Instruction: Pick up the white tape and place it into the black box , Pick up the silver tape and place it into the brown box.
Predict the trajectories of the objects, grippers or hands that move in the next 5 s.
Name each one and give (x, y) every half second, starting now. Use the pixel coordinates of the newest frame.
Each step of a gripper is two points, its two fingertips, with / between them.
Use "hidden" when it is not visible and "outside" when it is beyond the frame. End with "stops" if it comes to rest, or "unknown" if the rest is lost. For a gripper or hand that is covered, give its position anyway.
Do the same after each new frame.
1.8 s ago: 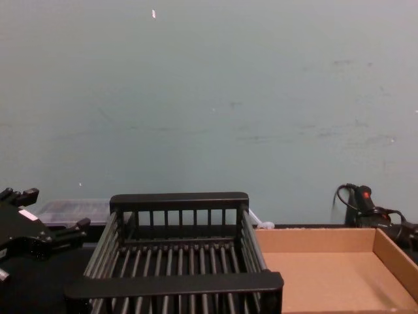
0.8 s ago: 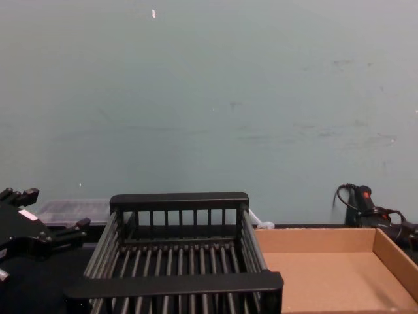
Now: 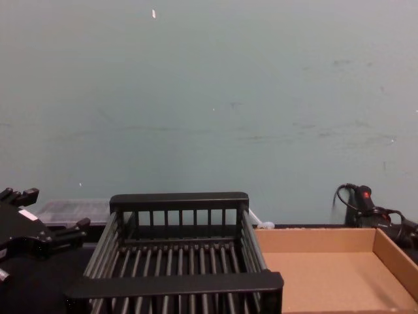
right gripper: (404, 228)/(417, 211) (413, 224)/(417, 207) outside outside outside outside outside outside outside outside outside

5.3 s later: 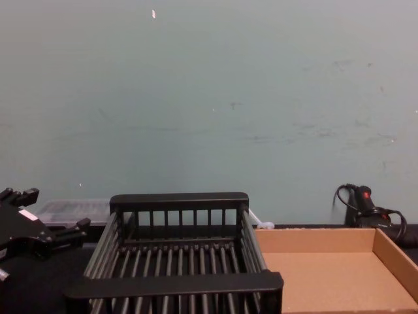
white tape roll: hidden hidden hidden hidden (377, 286) (341, 247) (295, 232) (252, 219) (225, 215) (225, 255) (225, 280)
right gripper: outside outside outside outside (389, 266)/(396, 260) (349, 225)/(356, 219) (304, 210)/(311, 205) (263, 198)/(269, 192) (234, 193)/(240, 187) (232, 195)/(244, 184) (229, 199)/(249, 181)

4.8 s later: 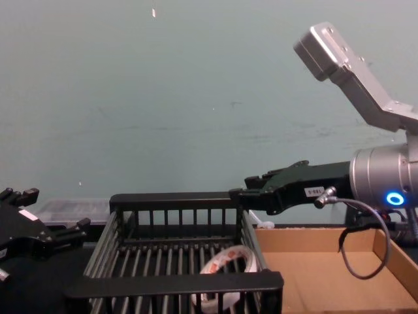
right gripper: (231, 196)/(246, 183) (227, 204)/(254, 178) (227, 201)/(261, 173) (250, 201)/(285, 170) (284, 237)/(317, 199) (288, 287)/(321, 256) (277, 313)/(313, 305) outside outside outside outside

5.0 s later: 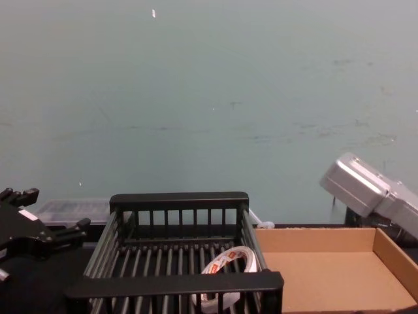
silver tape roll: hidden hidden hidden hidden hidden hidden (339, 280) (350, 262) (349, 277) (349, 297) (349, 297)
right gripper: outside outside outside outside outside outside (339, 260)/(347, 253) (351, 244)/(360, 238) (351, 244)/(362, 237) (343, 249)/(366, 235) (337, 251)/(372, 232)

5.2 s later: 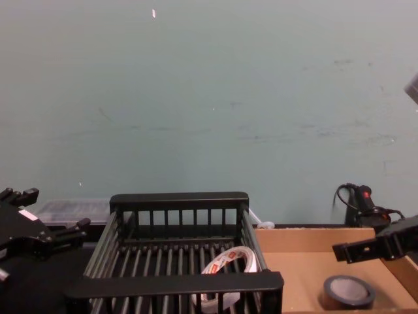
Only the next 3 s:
right gripper: (335, 253)/(375, 231) (347, 250)/(392, 229) (359, 247)/(409, 228) (364, 246)/(415, 227) stops

